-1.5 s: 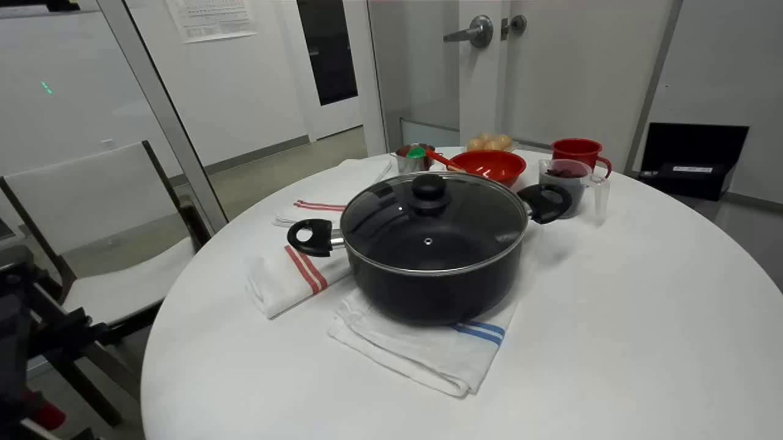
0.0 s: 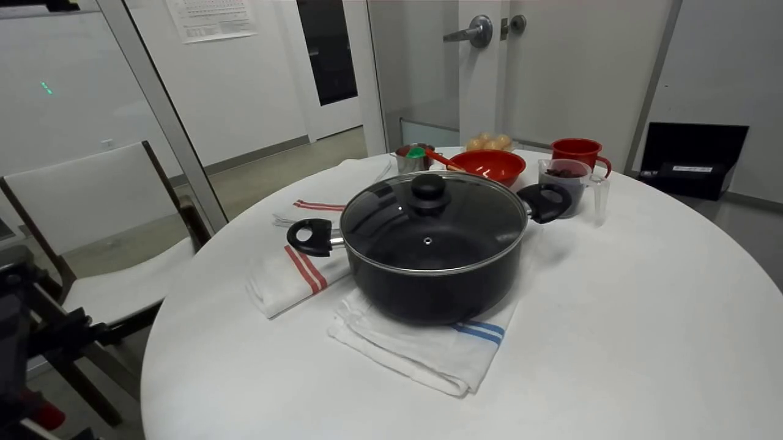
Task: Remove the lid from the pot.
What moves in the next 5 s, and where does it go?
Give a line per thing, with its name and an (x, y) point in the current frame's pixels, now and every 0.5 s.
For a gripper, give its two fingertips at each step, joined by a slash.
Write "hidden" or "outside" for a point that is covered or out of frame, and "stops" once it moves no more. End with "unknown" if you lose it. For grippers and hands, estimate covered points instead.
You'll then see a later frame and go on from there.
glass pot lid with black knob: (433, 220) (433, 220) (433, 220) (433, 220) (433, 220) (433, 220) (433, 220) (433, 220) (434, 217) (434, 213) (422, 181)
gripper: outside (259, 52)/(251, 44) (317, 115)/(303, 97) (358, 157)/(344, 132) (386, 182)/(375, 155) (401, 192)/(397, 167) (417, 203)/(418, 178) (424, 207)/(427, 185) (428, 199)/(430, 185) (427, 197)/(429, 183) (414, 164)/(416, 151)

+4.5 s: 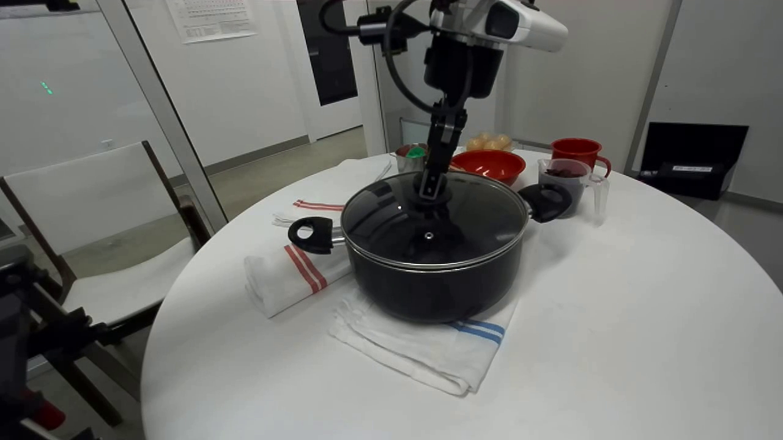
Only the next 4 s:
glass pot lid with black knob: (434, 215) (423, 184) (398, 150) (352, 129) (312, 123) (304, 146) (319, 180) (329, 203) (334, 214)
gripper: (427, 198)/(429, 184) (416, 167)/(418, 154) (392, 128)/(391, 120) (351, 107)/(346, 105) (313, 97)/(306, 98) (309, 125)/(297, 124) (327, 162)/(313, 159) (339, 191)/(324, 186) (339, 202)/(325, 197)

